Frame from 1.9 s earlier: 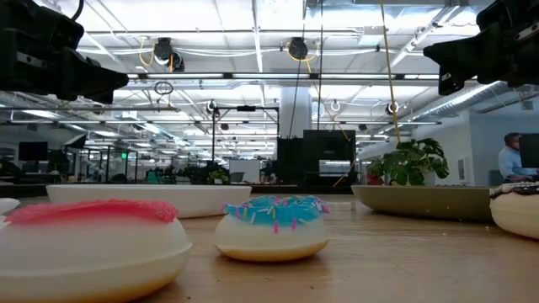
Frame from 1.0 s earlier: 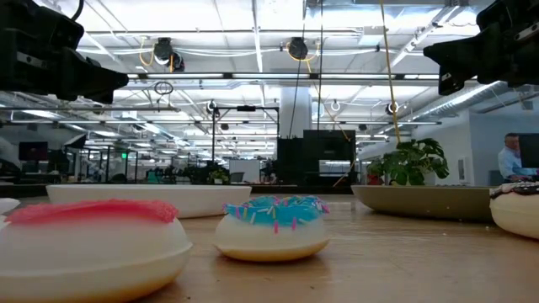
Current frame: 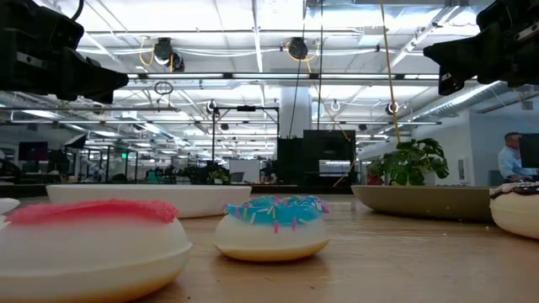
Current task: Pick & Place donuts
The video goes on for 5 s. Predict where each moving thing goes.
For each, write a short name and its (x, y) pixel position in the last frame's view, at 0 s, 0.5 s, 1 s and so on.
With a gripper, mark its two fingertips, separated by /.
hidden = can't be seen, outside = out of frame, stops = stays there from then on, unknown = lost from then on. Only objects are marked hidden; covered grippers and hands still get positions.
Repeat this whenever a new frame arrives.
robot's left gripper: (129, 78)/(128, 77) (129, 78)/(128, 77) (129, 78)/(128, 77) (129, 78)/(128, 77) (135, 50)/(134, 48) (148, 25)/(147, 23) outside outside outside outside outside
robot's right gripper: (430, 54)/(430, 54) (430, 51)/(430, 51) (430, 50)/(430, 50) (430, 50)/(430, 50) (430, 61)/(430, 61) (430, 63)/(430, 63) (430, 63)/(430, 63) (430, 63)/(430, 63) (426, 69)/(426, 69) stops

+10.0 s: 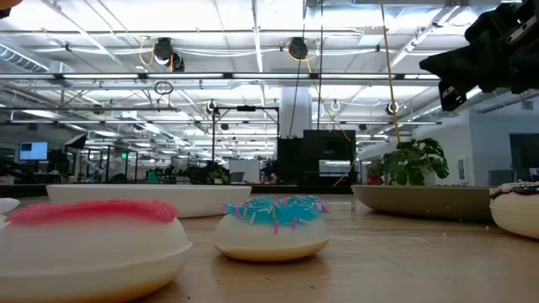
small frosted donut: (2, 0) (5, 0) (51, 38) (124, 62) (156, 69) (173, 81) (173, 81) (175, 87) (178, 109) (175, 138) (171, 164)
robot's left gripper: outside outside (69, 69)/(31, 36) (140, 87)/(124, 70) (162, 92)/(157, 82) (178, 99)/(173, 91) (178, 99)/(173, 90) (179, 99)/(176, 92) (175, 133)/(171, 127) (185, 149)/(185, 144) (176, 177)/(174, 176)

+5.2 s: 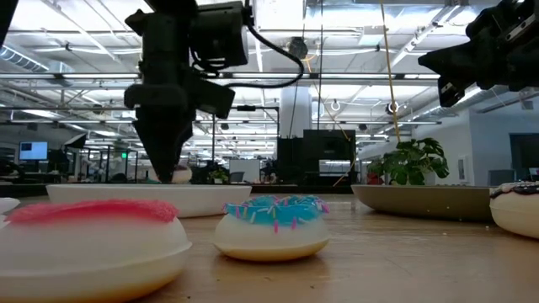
small frosted donut: (170, 174) (175, 187) (176, 187) (175, 188) (175, 192) stops
robot's left gripper: (172, 189)/(167, 189) (179, 200)/(175, 202) (178, 201)/(171, 203) (178, 201)/(169, 202) (182, 200)/(170, 203) (181, 197)/(166, 199) (205, 163)/(196, 160) (187, 162)/(182, 161) (186, 162)/(186, 162) (190, 162)/(189, 162) (152, 147)/(152, 146)

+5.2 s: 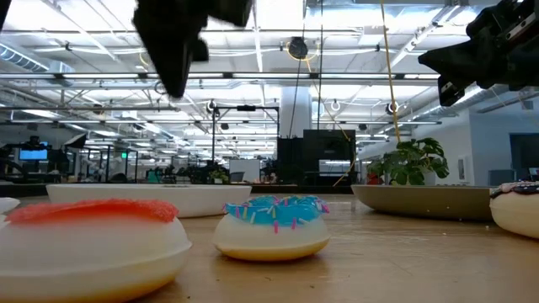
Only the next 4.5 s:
robot's left gripper: (173, 103)/(172, 102) (173, 44)/(173, 43) (151, 75)/(150, 75) (151, 33)/(150, 32) (178, 0)/outside outside outside outside (28, 104)/outside (52, 109)/outside

